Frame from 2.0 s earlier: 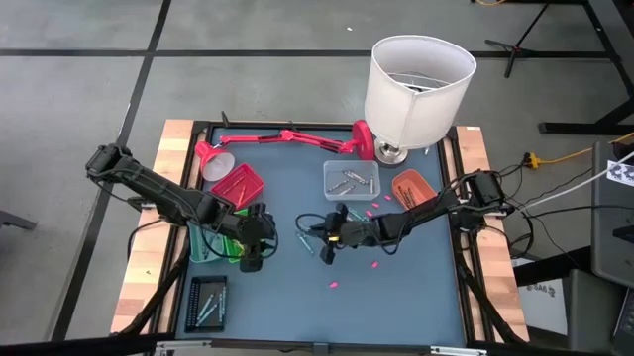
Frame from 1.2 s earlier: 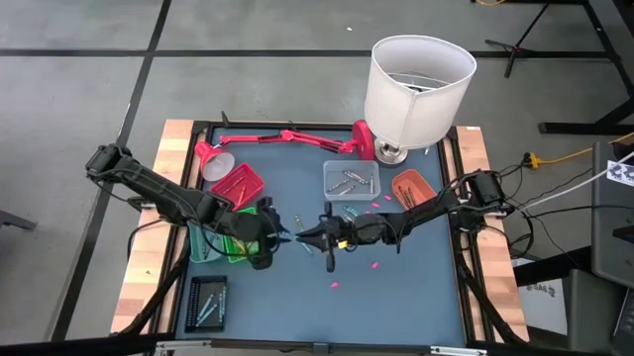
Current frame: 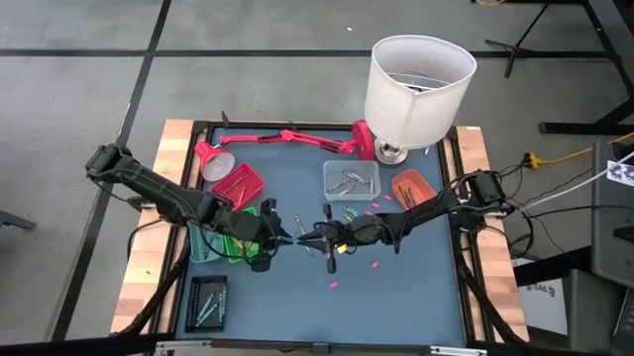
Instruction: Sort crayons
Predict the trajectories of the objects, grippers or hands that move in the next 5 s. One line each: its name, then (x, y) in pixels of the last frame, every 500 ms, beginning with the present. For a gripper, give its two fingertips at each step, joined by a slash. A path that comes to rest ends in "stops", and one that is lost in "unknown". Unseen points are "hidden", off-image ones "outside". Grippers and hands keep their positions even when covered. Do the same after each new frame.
teal crayon: (291, 238) (291, 238) (291, 238) (286, 241) (266, 256) (249, 271) hidden hidden hidden hidden hidden
robot's left gripper: (293, 239)/(293, 243) (293, 239)/(293, 240) (293, 239)/(293, 240) (291, 241)/(291, 241) (274, 256)/(274, 256) (240, 286)/(240, 286) (203, 308)/(203, 308) (193, 300)/(194, 303) (209, 287)/(212, 293) stops
robot's right gripper: (298, 241)/(298, 239) (298, 241)/(298, 239) (298, 242)/(298, 239) (300, 246)/(300, 237) (306, 248)/(306, 240) (307, 248)/(307, 241) (307, 248)/(307, 241) (308, 249)/(308, 242) (308, 246)/(309, 238) (305, 249)/(307, 242) (305, 251)/(307, 244)

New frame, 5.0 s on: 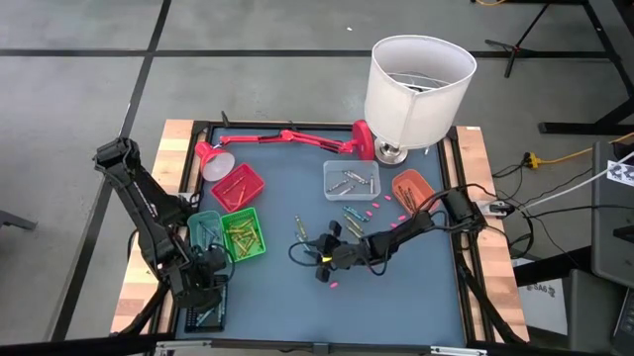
teal crayon: (305, 243) (305, 243) (306, 248) (302, 250) (303, 249) (292, 249) (281, 249) (275, 251) stops
robot's left gripper: (213, 284)/(216, 291) (216, 283)/(219, 289) (221, 280)/(224, 286) (227, 275)/(230, 282) (234, 269)/(236, 276) (241, 261)/(244, 267) (243, 258)/(245, 266) (246, 253)/(248, 261) (260, 243)/(261, 248) (272, 251)/(272, 255) (276, 252)/(277, 256)
robot's right gripper: (305, 251)/(307, 244) (309, 250)/(312, 243) (305, 253)/(307, 246) (307, 254)/(309, 247) (308, 251)/(309, 249) (306, 251)/(307, 250) (287, 251)/(287, 249) (279, 251)/(279, 249) stops

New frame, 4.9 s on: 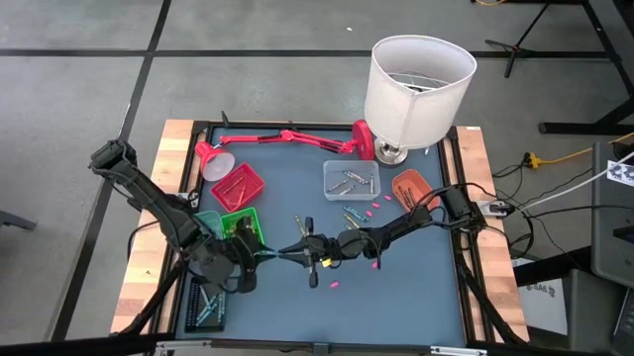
robot's left gripper: (276, 253)/(276, 257) (277, 252)/(277, 256) (277, 254)/(277, 254) (276, 255)/(277, 255) (276, 256)/(276, 256) (245, 287)/(245, 288) (201, 307)/(201, 308) (202, 292)/(205, 297) (220, 281)/(223, 287) stops
robot's right gripper: (279, 254)/(279, 252) (279, 256)/(279, 254) (279, 256)/(279, 254) (279, 255)/(279, 253) (280, 260)/(279, 251) (285, 263)/(285, 254) (289, 251)/(290, 243) (293, 233)/(297, 226) (299, 230)/(303, 223) stops

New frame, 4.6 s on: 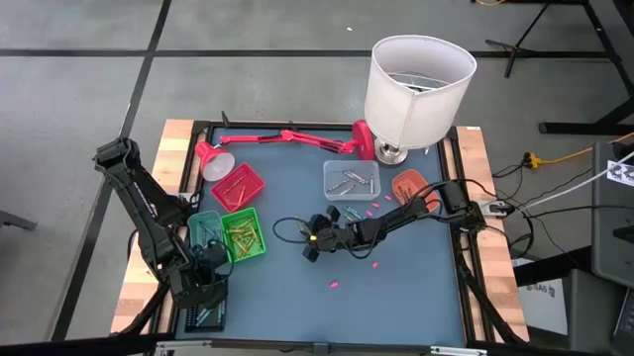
yellow crayon: (300, 226) (298, 228) (297, 230) (294, 231) (290, 232) (287, 233) (277, 232) (262, 230) (254, 231) (254, 235) (252, 237)
robot's left gripper: (220, 281)/(223, 286) (223, 281)/(225, 285) (251, 265)/(252, 271) (260, 251)/(261, 257) (267, 237)/(268, 243) (265, 243)/(266, 249) (259, 257)/(259, 263) (259, 257)/(260, 263) (258, 260)/(258, 266) stops
robot's right gripper: (301, 231)/(306, 224) (299, 233)/(304, 227) (300, 241)/(303, 234) (301, 243)/(303, 238) (302, 240)/(303, 239) (297, 237)/(298, 236) (281, 237)/(281, 236) (261, 234)/(261, 232) (261, 230)/(261, 229) (261, 238)/(261, 236) (260, 241)/(261, 235)

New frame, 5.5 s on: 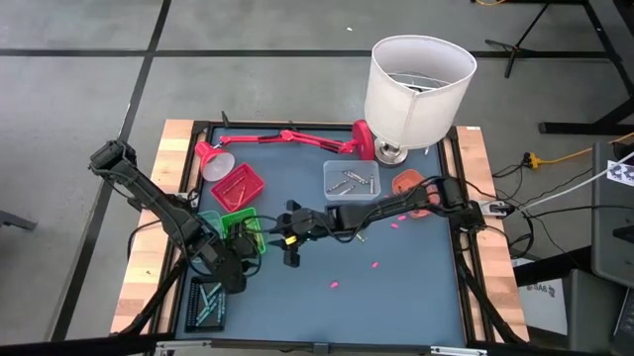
yellow crayon: (356, 233) (356, 233) hidden (356, 233) (356, 233) (356, 233) (352, 236) (337, 239) (321, 244) (314, 249) (314, 250)
robot's left gripper: (258, 261)/(258, 267) (274, 253)/(274, 259) (294, 232)/(294, 238) (306, 230)/(306, 236) (308, 234)/(308, 240) (306, 250)/(305, 255) (303, 258)/(302, 264) (303, 257)/(303, 263) (306, 250)/(306, 256) (313, 247)/(313, 253) (314, 251)/(314, 254)
robot's right gripper: (267, 242)/(268, 233) (303, 237)/(304, 227) (339, 236)/(341, 226) (356, 239)/(359, 231) (356, 240)/(359, 232) (358, 242)/(360, 235) (356, 240)/(357, 239) (346, 242)/(347, 241) (322, 244)/(323, 242) (320, 251)/(320, 250) (320, 251)/(320, 250)

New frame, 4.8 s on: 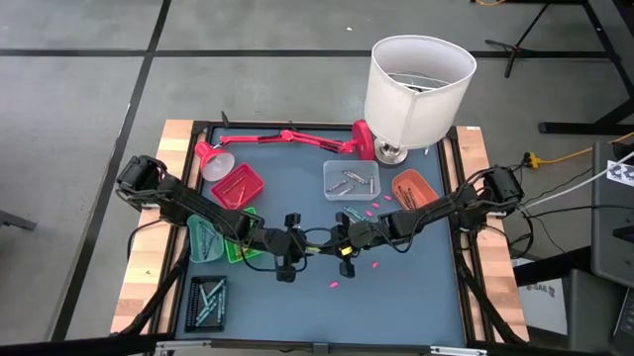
yellow crayon: (314, 250) (313, 250) (303, 251) (281, 246) (251, 238) (250, 236) (250, 234) (250, 234) (250, 234) (250, 234) hidden
robot's left gripper: (314, 249)/(314, 255) (314, 252)/(314, 252) (310, 253)/(310, 253) (267, 246)/(267, 247) (239, 237)/(239, 237) (242, 229)/(243, 234) (247, 230)/(249, 237) (247, 231)/(249, 236) (249, 231)/(250, 237) (256, 230)/(257, 236) (277, 235)/(278, 241)
robot's right gripper: (320, 251)/(320, 250) (320, 251)/(320, 250) (320, 254)/(320, 247) (322, 255)/(322, 246) (324, 251)/(324, 242) (333, 239)/(335, 230) (346, 229)/(350, 221) (356, 230)/(360, 223) (356, 234)/(360, 227) (357, 238)/(360, 233) (356, 236)/(357, 235)

